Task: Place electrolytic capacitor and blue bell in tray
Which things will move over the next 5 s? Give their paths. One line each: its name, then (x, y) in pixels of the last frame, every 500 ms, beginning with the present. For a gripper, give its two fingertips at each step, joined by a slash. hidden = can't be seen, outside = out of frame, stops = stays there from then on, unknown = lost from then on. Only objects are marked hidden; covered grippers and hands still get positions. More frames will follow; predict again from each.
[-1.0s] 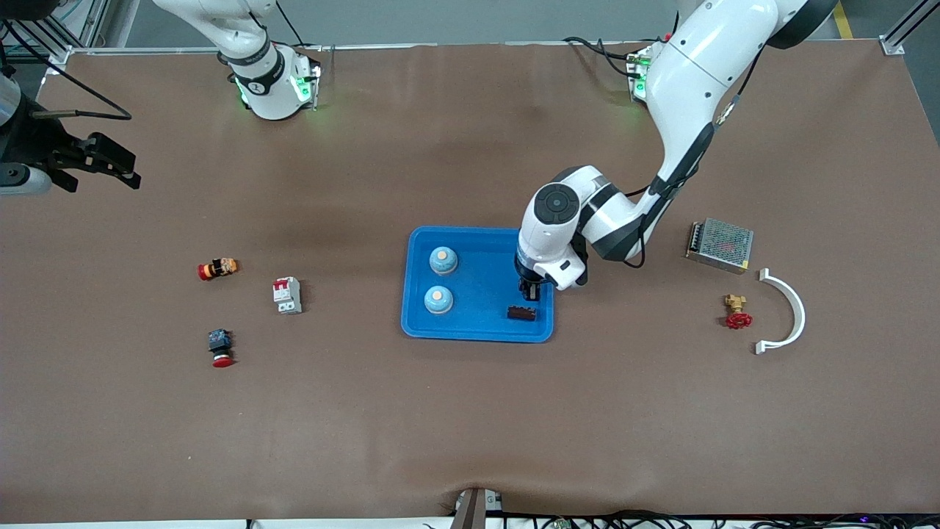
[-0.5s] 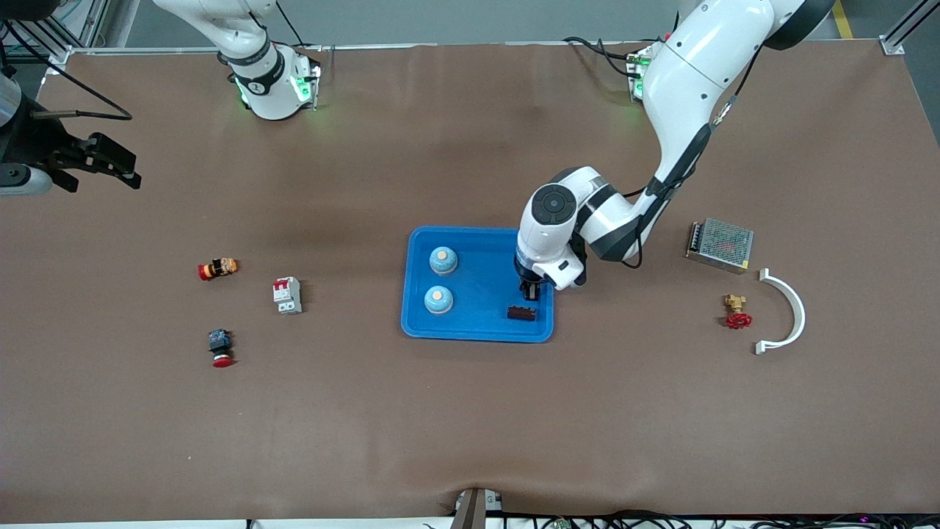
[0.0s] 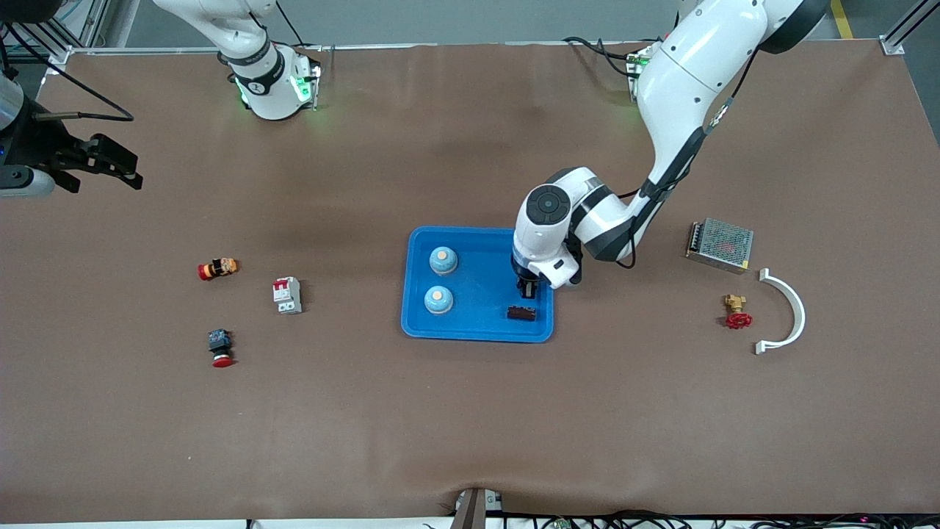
robot's left gripper: (524, 290)/(524, 277) (526, 296)/(527, 278) (527, 304)/(529, 269) (534, 304)/(535, 268) (554, 309)/(560, 271) (600, 336)/(609, 297) (669, 359)/(684, 321) (704, 362)/(727, 329) (714, 364)/(740, 333) (736, 345)/(766, 313) (769, 290)/(809, 262)

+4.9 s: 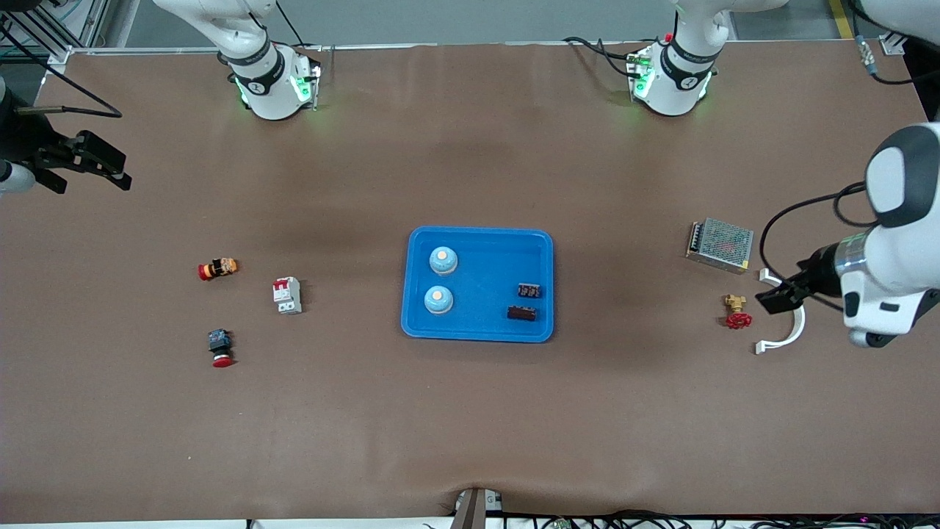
robot's left gripper: (761, 300)/(799, 270) (794, 246)/(843, 224) (795, 212)/(852, 209) (804, 205)/(863, 204) (826, 186)/(892, 188) (820, 182)/(885, 186) (794, 179)/(860, 185) (794, 175)/(858, 181) (795, 177)/(859, 180) (818, 182)/(888, 182) (820, 185)/(891, 186)

